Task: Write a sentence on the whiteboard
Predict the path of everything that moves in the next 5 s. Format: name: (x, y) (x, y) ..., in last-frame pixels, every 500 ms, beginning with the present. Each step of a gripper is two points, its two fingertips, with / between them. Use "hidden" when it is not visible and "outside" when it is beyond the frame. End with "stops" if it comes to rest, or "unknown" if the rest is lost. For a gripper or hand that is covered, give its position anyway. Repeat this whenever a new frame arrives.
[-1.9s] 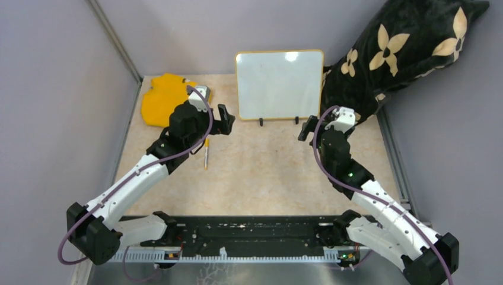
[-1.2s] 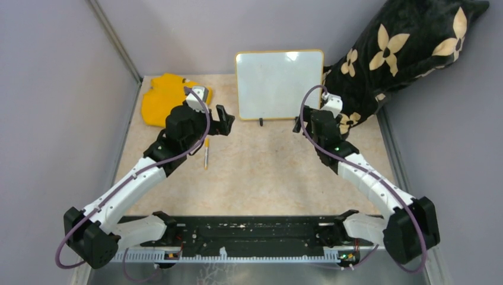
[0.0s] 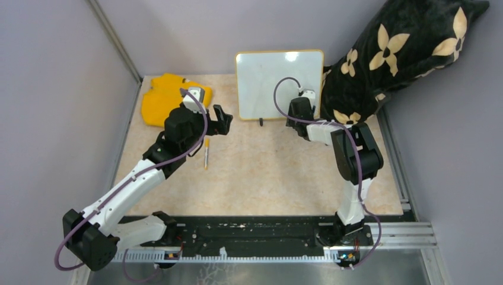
yellow-framed whiteboard: (280, 85) (280, 85) (280, 85) (281, 86) (278, 96) (275, 113) (276, 121) stops
robot's left gripper: (210, 114)/(231, 116) (210, 114)/(231, 116) (210, 114)/(232, 116) (211, 114)/(233, 116) (212, 114)/(233, 116) (212, 115)/(233, 117) (212, 115)/(234, 117) (212, 115)/(234, 117) (212, 115)/(233, 117) (197, 115)/(221, 115) (187, 145)/(208, 140)
robot's right gripper: (291, 120)/(302, 122) (293, 122)/(300, 123) (294, 122)/(298, 122) (295, 122)/(297, 123) (290, 135)/(292, 135) (290, 153)/(293, 152) (295, 161)/(298, 161) (295, 162)/(299, 161) (290, 158)/(305, 158) (289, 145)/(311, 147) (283, 137)/(303, 136)

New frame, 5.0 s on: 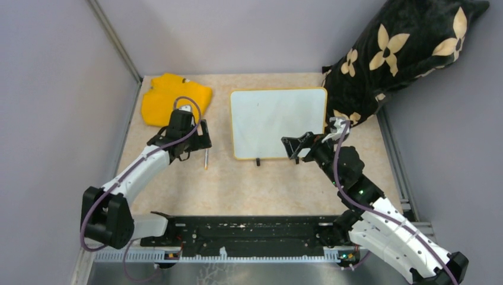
white marker pen: (207, 155) (207, 155) (207, 155) (207, 155) (207, 155) (207, 155) (207, 155) (203, 156) (196, 156) (198, 145) (210, 140)
robot's left gripper: (188, 146)/(209, 142) (198, 150)/(218, 147) (200, 150)/(218, 148) (200, 151)/(215, 149) (199, 150)/(212, 150) (203, 150)/(211, 149) (205, 149)/(209, 149) (205, 148)/(206, 148) (192, 145)/(193, 145) (198, 132)/(199, 131) (211, 127)/(212, 127)
robot's right gripper: (283, 137)/(303, 136) (280, 142)/(300, 137) (281, 146)/(301, 141) (282, 148)/(302, 143) (282, 149)/(302, 144) (283, 149)/(303, 144) (284, 150)/(304, 145) (285, 151)/(305, 146) (285, 151)/(305, 147) (279, 145)/(302, 141) (252, 143)/(275, 136)

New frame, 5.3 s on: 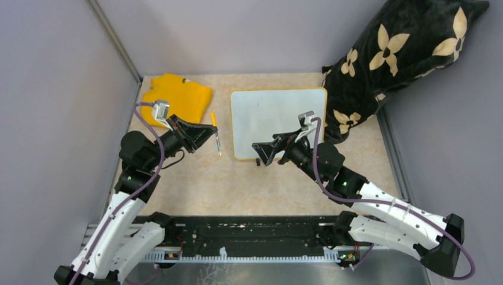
white marker pen: (217, 137) (222, 141) (220, 144) (220, 145) (221, 146) (225, 153) (228, 158) (233, 163) (251, 170) (267, 165) (274, 165)
yellow marker cap: (213, 120) (218, 122) (216, 124) (216, 126) (216, 127) (219, 134) (220, 139) (221, 143) (209, 131) (208, 144) (211, 163)
robot's left gripper: (215, 126)/(216, 127) (220, 129)/(220, 130) (219, 131)/(219, 132) (217, 133)/(217, 133) (216, 131)/(217, 140) (223, 134)/(223, 142) (223, 139)/(223, 141) (223, 144)/(223, 144) (214, 130)/(214, 130) (212, 158)/(212, 158) (211, 163)/(211, 163)
robot's right gripper: (253, 143)/(272, 135) (237, 156)/(250, 144) (221, 150)/(230, 139) (214, 150)/(216, 146) (216, 152)/(217, 152) (222, 161)/(222, 160) (222, 162)/(223, 161) (229, 165)/(230, 165) (246, 177)/(247, 177) (269, 169)/(270, 169) (273, 168)/(273, 168)

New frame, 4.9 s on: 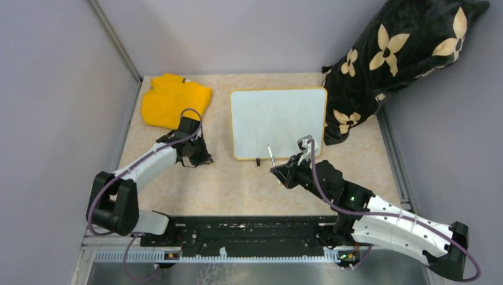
white marker pen: (274, 165) (274, 166) (274, 167) (274, 168) (268, 169) (252, 166) (244, 165) (242, 167) (238, 157) (234, 142) (230, 133)
robot's left gripper: (211, 162)/(211, 162) (211, 168)/(211, 168) (212, 169)/(216, 168) (208, 169)/(218, 164) (218, 135)/(229, 141) (239, 147)/(238, 161) (239, 151)/(238, 160) (239, 155)/(238, 156) (237, 152)/(237, 152) (223, 127)/(223, 127) (220, 121)/(220, 121)
robot's right gripper: (272, 168)/(273, 168) (273, 170)/(274, 170) (273, 171)/(274, 170) (274, 171)/(275, 171) (267, 173)/(268, 172) (250, 171)/(250, 170) (240, 170)/(240, 169) (239, 171)/(239, 171) (238, 171)/(245, 163) (250, 146)/(264, 138) (258, 126)/(279, 128)

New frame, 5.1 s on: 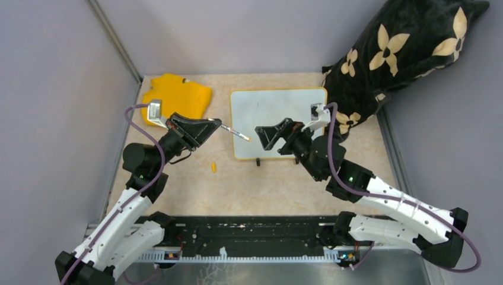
white marker pen: (229, 130) (224, 125) (219, 120) (220, 117) (221, 115) (221, 115) (222, 115) (222, 115) (243, 118) (274, 132) (289, 147)
robot's left gripper: (220, 120)/(220, 120) (212, 114)/(212, 114) (205, 112)/(205, 112) (205, 107)/(205, 107) (206, 106)/(206, 106) (207, 107)/(207, 107) (208, 107)/(208, 107) (208, 107)/(208, 107) (206, 113)/(205, 116) (208, 116)/(225, 121) (213, 115)/(231, 119)
robot's right gripper: (257, 128)/(278, 129) (253, 138)/(262, 125) (236, 138)/(240, 123) (229, 126)/(230, 117) (224, 119)/(226, 114) (224, 116)/(225, 113) (223, 115)/(223, 114) (223, 114)/(224, 113) (241, 114)/(242, 113) (285, 139)/(287, 138) (289, 145)/(292, 145)

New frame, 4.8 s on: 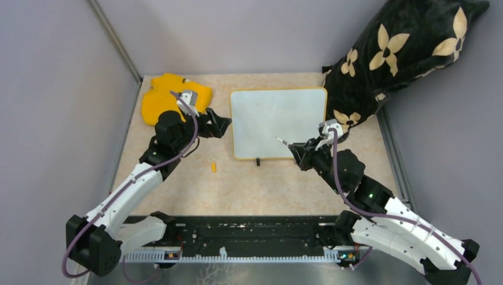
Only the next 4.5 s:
white marker pen: (290, 146) (287, 148) (281, 149) (274, 150) (268, 149) (263, 149) (264, 146) (264, 144) (264, 142) (269, 135)
robot's left gripper: (212, 116)/(230, 119) (218, 120)/(231, 123) (233, 129)/(238, 132) (236, 135)/(238, 138) (237, 139)/(238, 141) (237, 141)/(238, 142) stops
robot's right gripper: (290, 144)/(292, 144) (288, 146)/(290, 145) (280, 148)/(282, 147) (274, 147)/(276, 146) (271, 146)/(273, 145) (262, 147)/(264, 146) (263, 144)/(265, 143) (263, 141)/(265, 140) (262, 141)/(264, 140) (267, 130)/(270, 130)

